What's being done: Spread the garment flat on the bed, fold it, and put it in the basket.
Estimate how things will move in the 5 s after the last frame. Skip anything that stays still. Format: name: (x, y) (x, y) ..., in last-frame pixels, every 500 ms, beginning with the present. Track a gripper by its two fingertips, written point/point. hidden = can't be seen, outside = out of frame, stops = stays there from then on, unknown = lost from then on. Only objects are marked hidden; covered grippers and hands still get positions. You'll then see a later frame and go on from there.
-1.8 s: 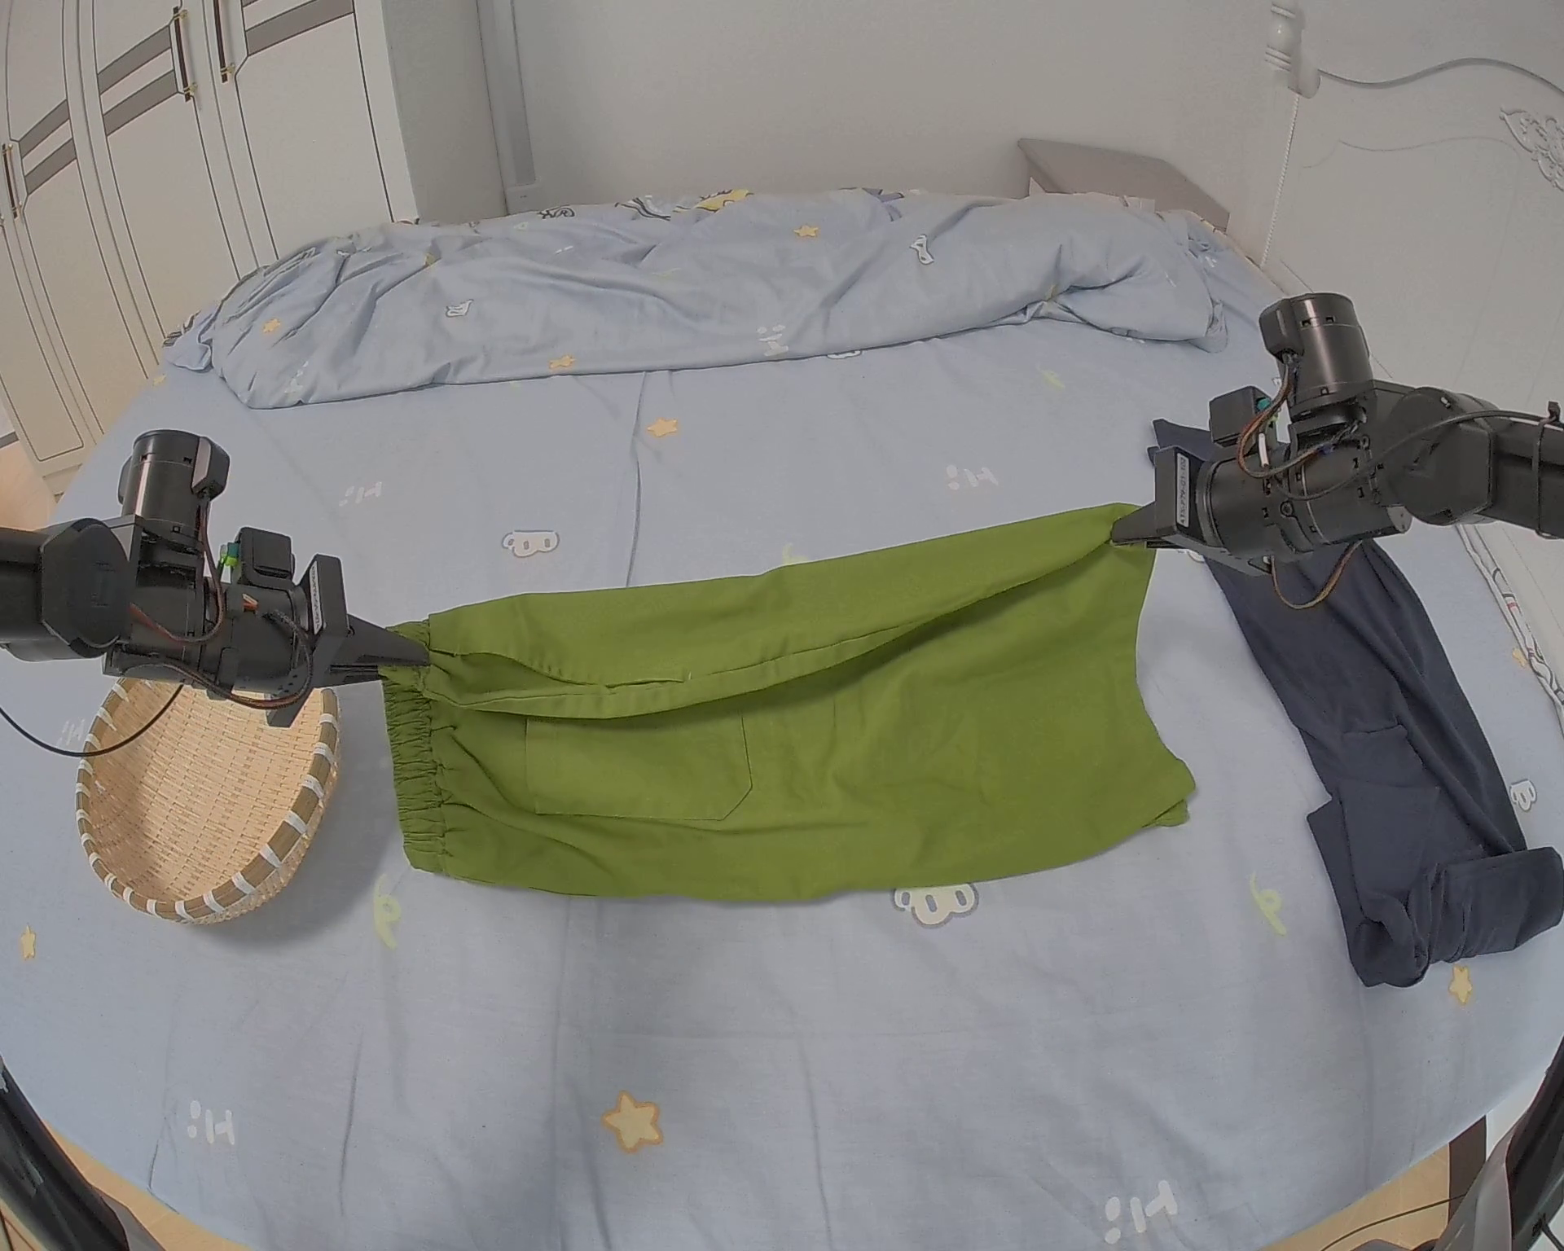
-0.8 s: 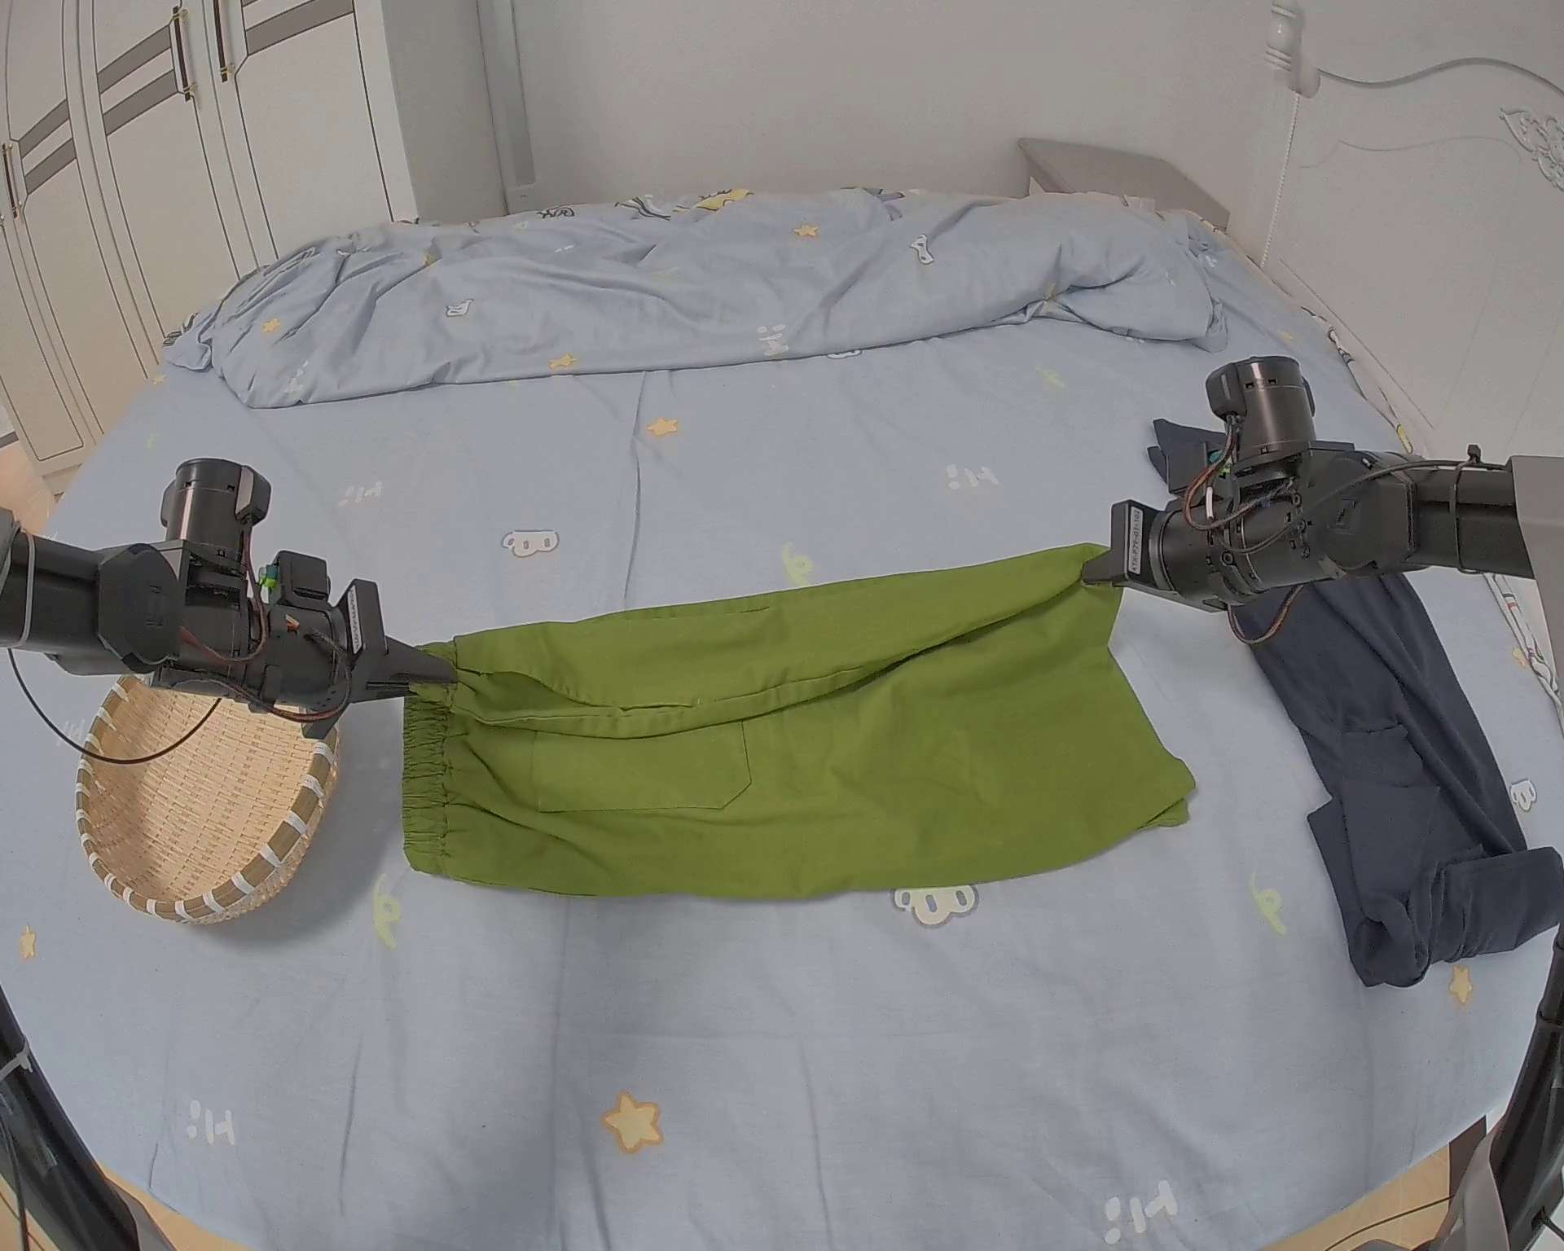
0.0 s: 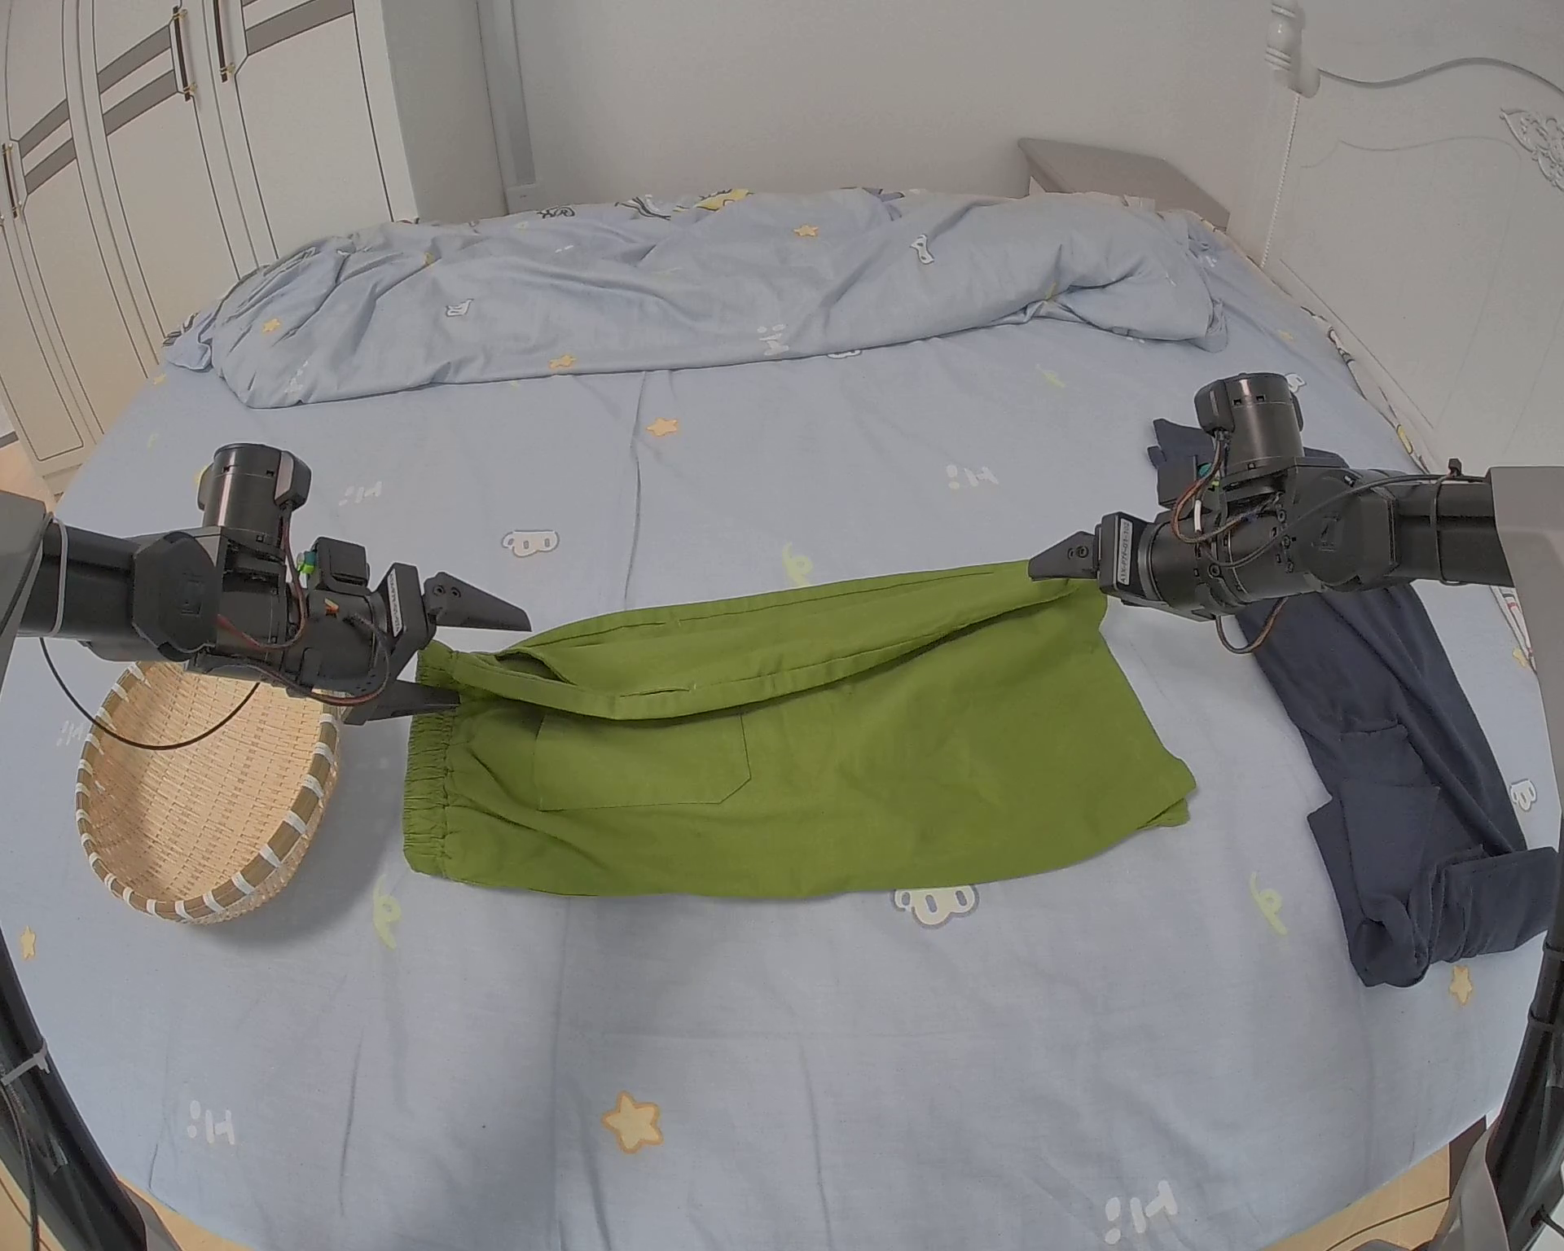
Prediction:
robot's left gripper: (460, 686)/(526, 614) (473, 612)/(525, 522) (469, 637)/(520, 549) (429, 701)/(496, 637) (416, 739)/(487, 686) (436, 752)/(508, 706) (469, 741)/(529, 702) (494, 726)/(505, 719) (487, 712)/(498, 704) stops
robot's right gripper: (1036, 570)/(1126, 595) (1046, 560)/(1136, 587) (1018, 667)/(1112, 686) (1043, 750)/(1134, 770) (1087, 672)/(1168, 708) (1128, 607)/(1198, 654) (1140, 592)/(1209, 641) (1159, 627)/(1225, 682) (1105, 717)/(1176, 762) (1099, 760)/(1171, 800) (1132, 788)/(1141, 794)

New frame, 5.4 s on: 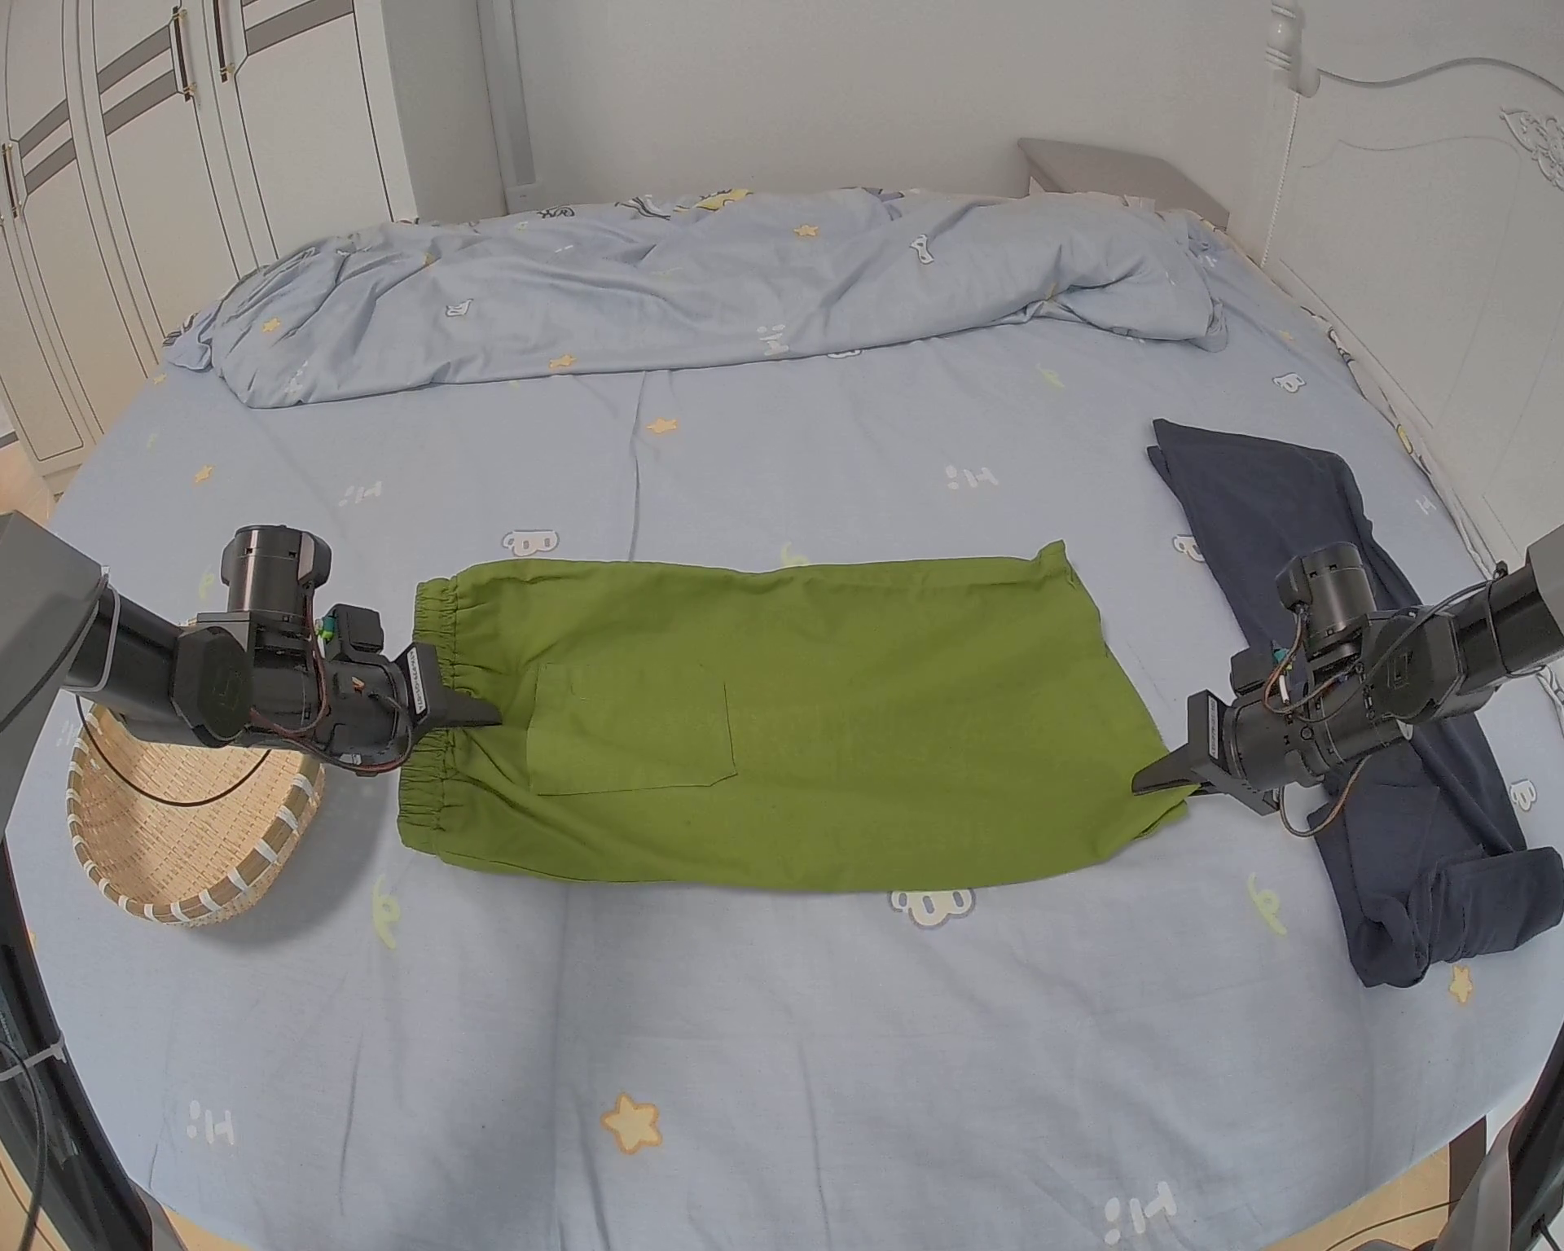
green shorts: (787, 721) (791, 803) (794, 945) (773, 981) (728, 975) (702, 955) (748, 946) (843, 950) (903, 960) (912, 979) (929, 994)
robot's left gripper: (482, 714)/(493, 706) (449, 775)/(461, 767) (427, 944)/(440, 939) (424, 942)/(437, 939) (358, 912)/(372, 908) (343, 894)/(359, 888) (507, 782)/(534, 773) (774, 765)/(807, 754) (910, 815)/(943, 804) (978, 845)/(1049, 822) (941, 880)/(1150, 793)
robot's right gripper: (1140, 785)/(1148, 789) (1218, 838)/(1226, 841) (1242, 995)/(1250, 996) (1215, 999)/(1282, 1005) (1225, 797)/(1293, 828) (1220, 805)/(1289, 835) (1223, 806)/(1292, 836) (1225, 806)/(1299, 834) stops

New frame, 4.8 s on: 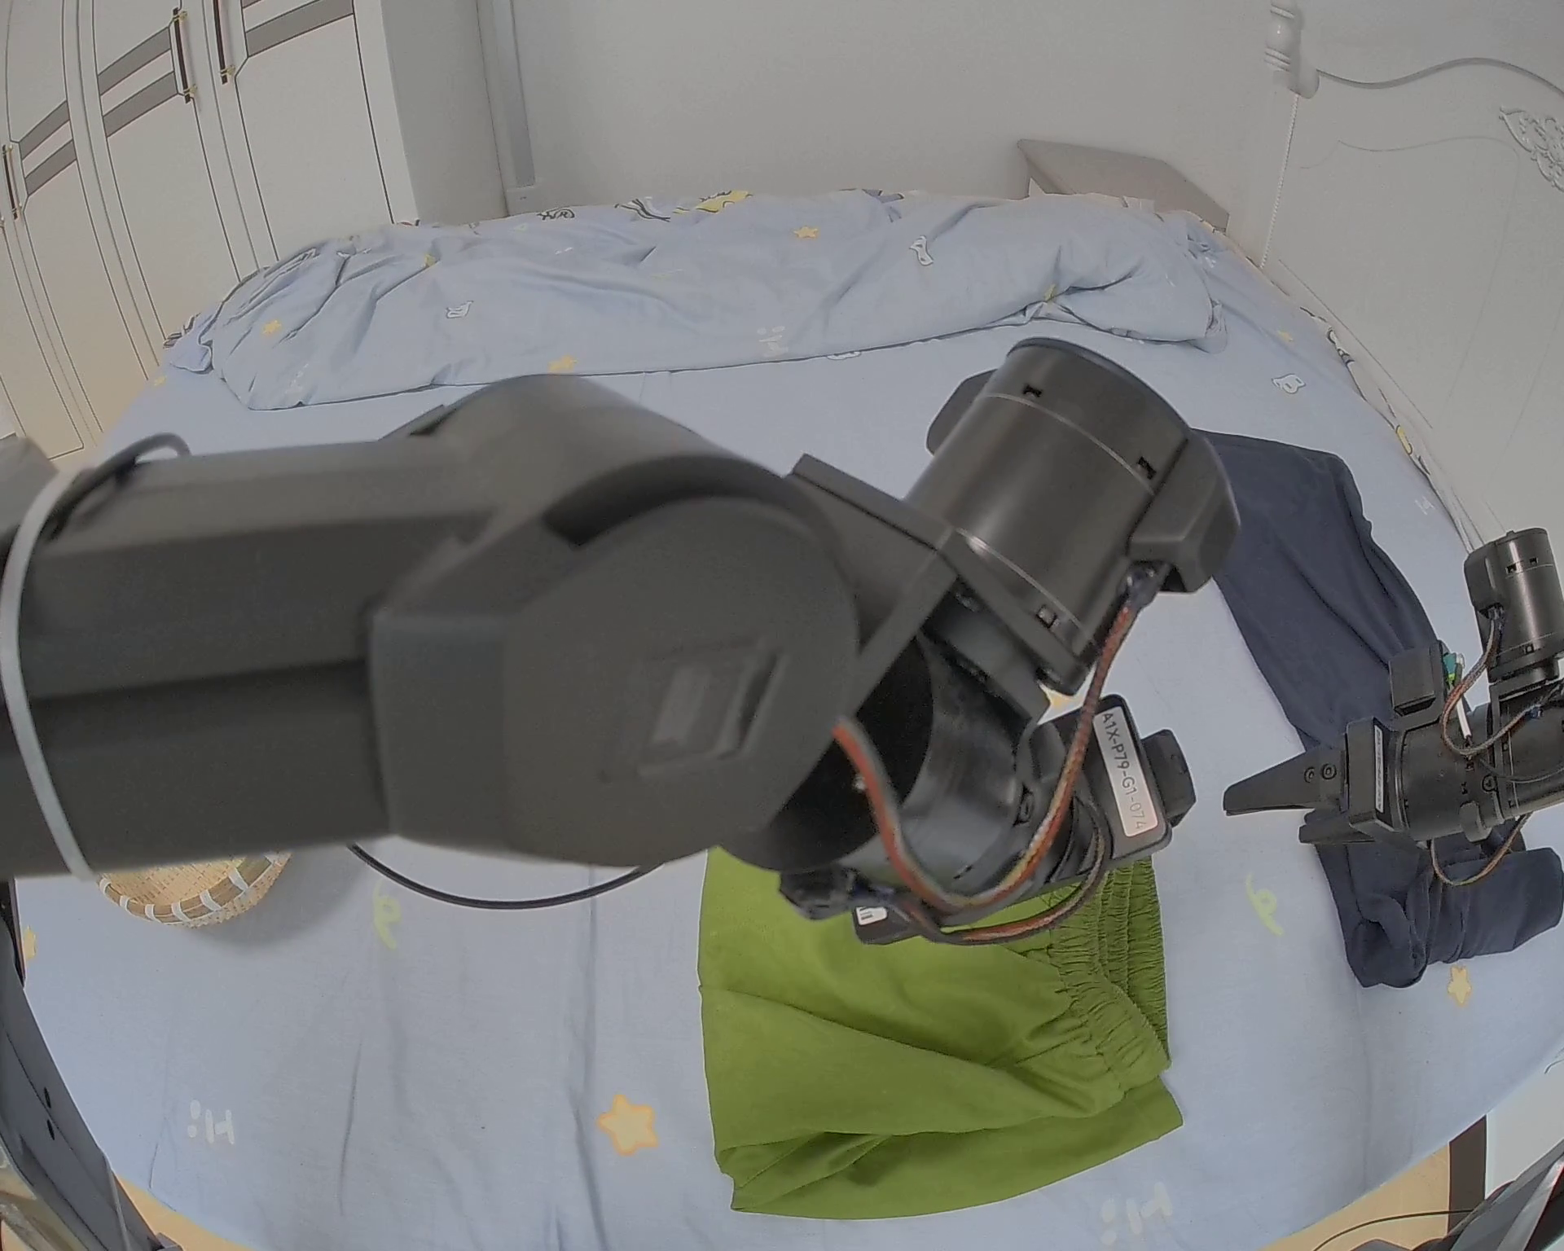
green shorts: (929, 994) (929, 994) (929, 994) (929, 994) (912, 977) (891, 956) (854, 925) (750, 858) (645, 792) (659, 807) (672, 823)
robot's left gripper: (960, 874)/(1163, 797) (802, 874)/(991, 789) (669, 910)/(791, 878) (690, 988)/(796, 976) (791, 1021)/(893, 1009) (839, 1013)/(872, 1007) (741, 893)/(751, 888) (623, 743)/(632, 737) (598, 716)/(608, 710) (604, 729)/(613, 724) (662, 755)/(673, 754)
robot's right gripper: (1230, 803)/(1304, 832) (1235, 761)/(1307, 797) (1235, 664)/(1300, 721) (1237, 648)/(1298, 709) (1237, 648)/(1298, 710) (1236, 649)/(1298, 710) (1238, 645)/(1299, 707) (1235, 650)/(1296, 712) (1230, 655)/(1291, 715) stops

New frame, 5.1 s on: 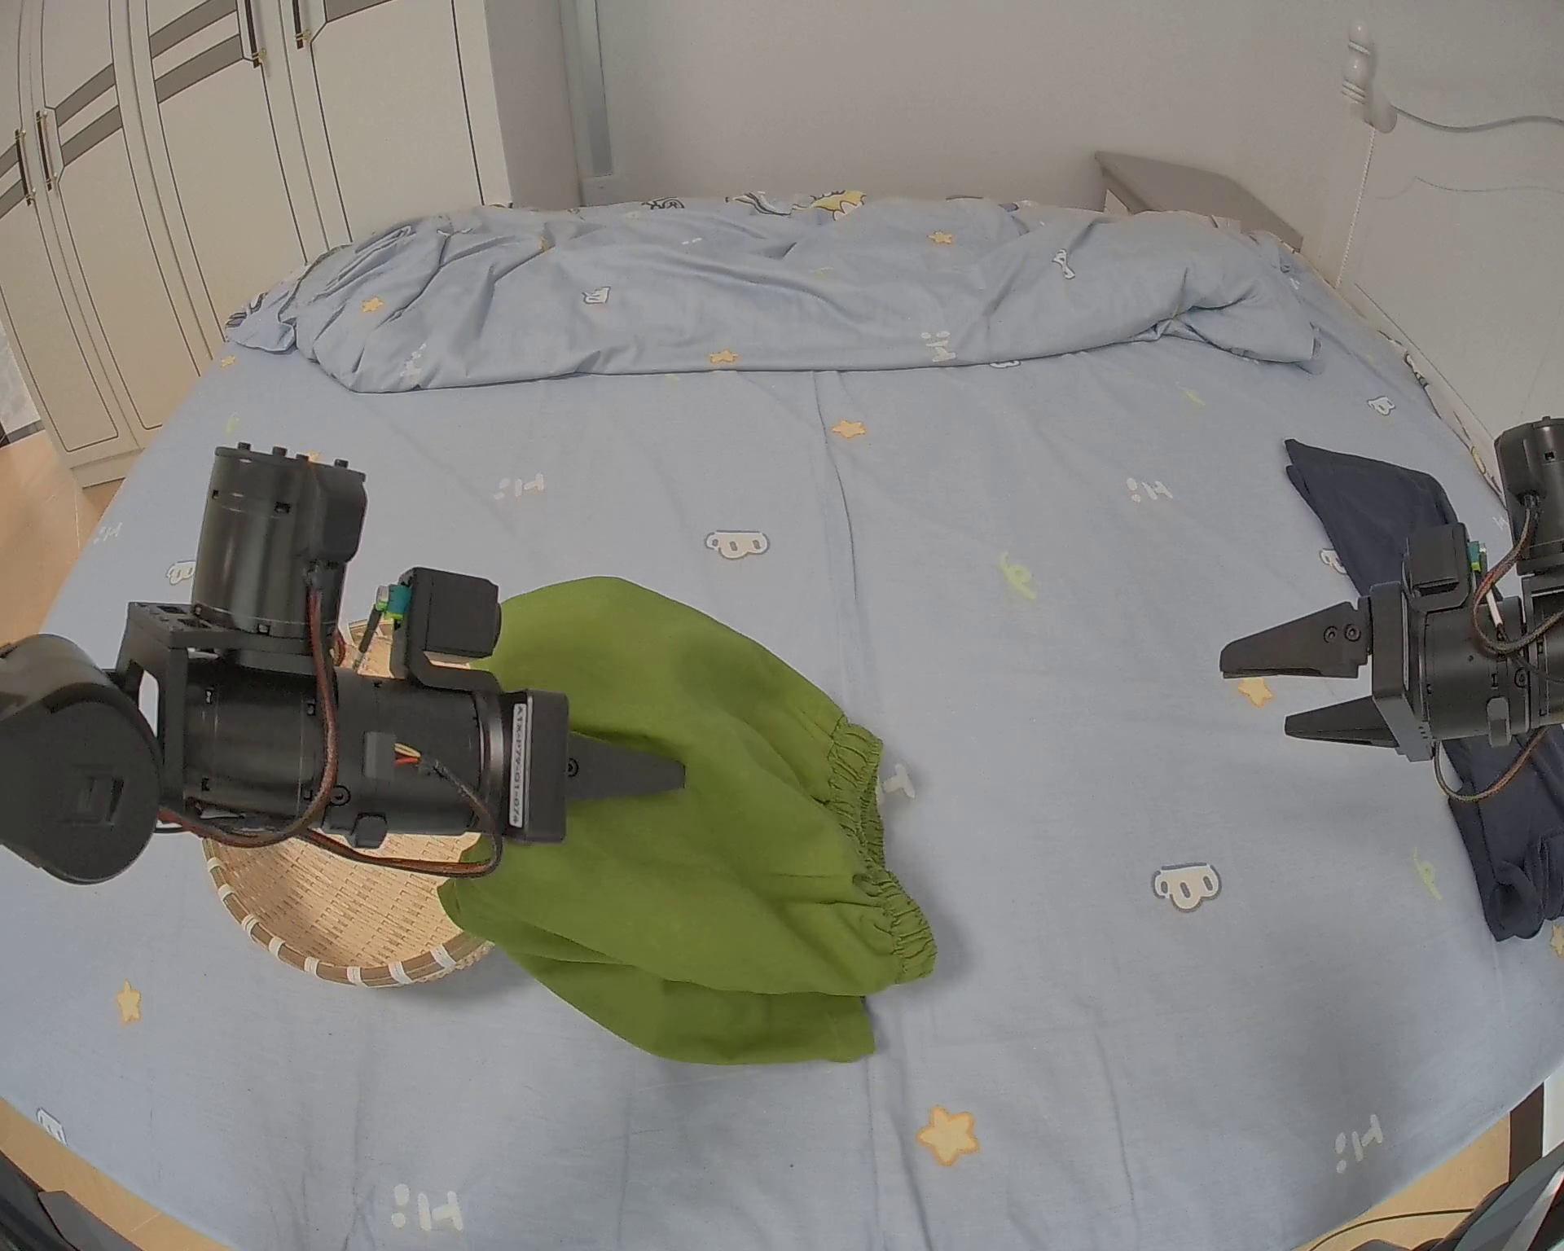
green shorts: (675, 826) (577, 757) (446, 682) (396, 718) (401, 779) stops
robot's left gripper: (667, 754)/(679, 754) (507, 607)/(516, 607) (342, 501)/(347, 499) (305, 628)/(311, 625) (312, 773)/(321, 773) (364, 802)/(374, 801) (270, 747)/(371, 734) (124, 768)/(224, 785) (123, 1006)/(229, 1088) (101, 1069)/(212, 1145) (72, 1050)/(183, 1110)
robot's right gripper: (1226, 664)/(1290, 723) (1227, 663)/(1290, 722) (1228, 661)/(1291, 720) (1228, 662)/(1291, 721) (1227, 662)/(1290, 722) (1225, 667)/(1289, 726) (1227, 664)/(1290, 722) (1310, 771)/(1369, 781) (1476, 1018)/(1522, 953) (1447, 1080)/(1519, 1024) (1456, 1038)/(1545, 980)

